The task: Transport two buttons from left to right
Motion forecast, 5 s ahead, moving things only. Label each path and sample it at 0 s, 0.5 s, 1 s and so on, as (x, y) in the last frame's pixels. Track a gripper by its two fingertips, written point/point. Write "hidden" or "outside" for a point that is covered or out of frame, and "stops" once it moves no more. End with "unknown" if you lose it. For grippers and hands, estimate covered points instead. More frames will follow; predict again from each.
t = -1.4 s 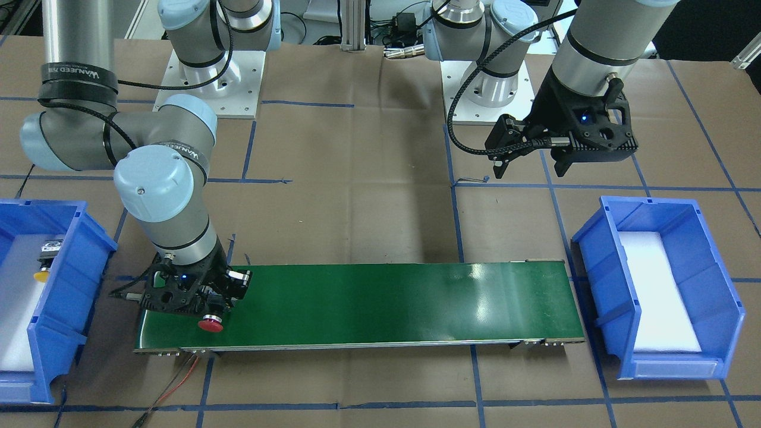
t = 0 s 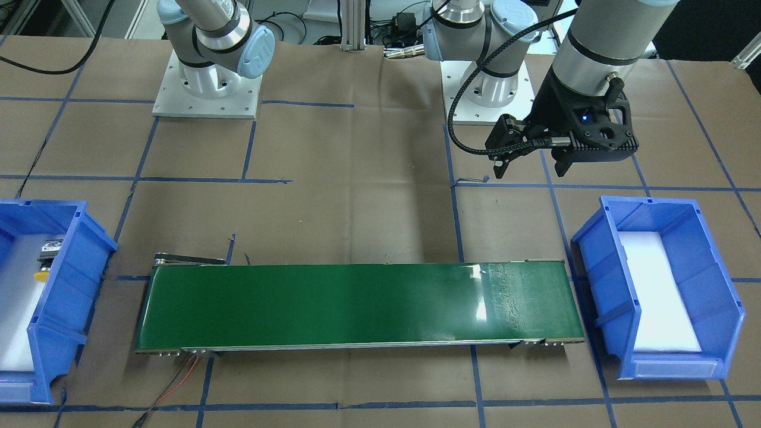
robot's right gripper: outside (14, 297)/outside (28, 299)/(6, 300) (29, 302)/(7, 304) (31, 306)/outside (31, 304)/outside outside outside (119, 190)/(51, 194) (221, 155)/(157, 157) (226, 144)/(164, 146)

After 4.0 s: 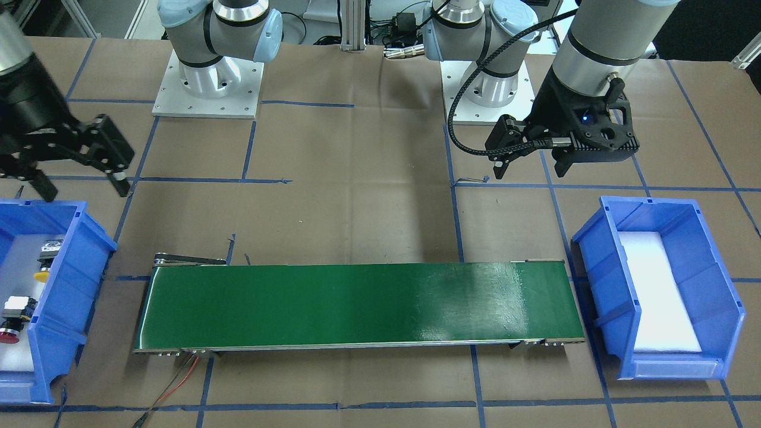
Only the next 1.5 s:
robot's right gripper: (124, 189)/(56, 193) (222, 154)/(158, 156) (226, 144)/(164, 146) (227, 149)/(166, 150)

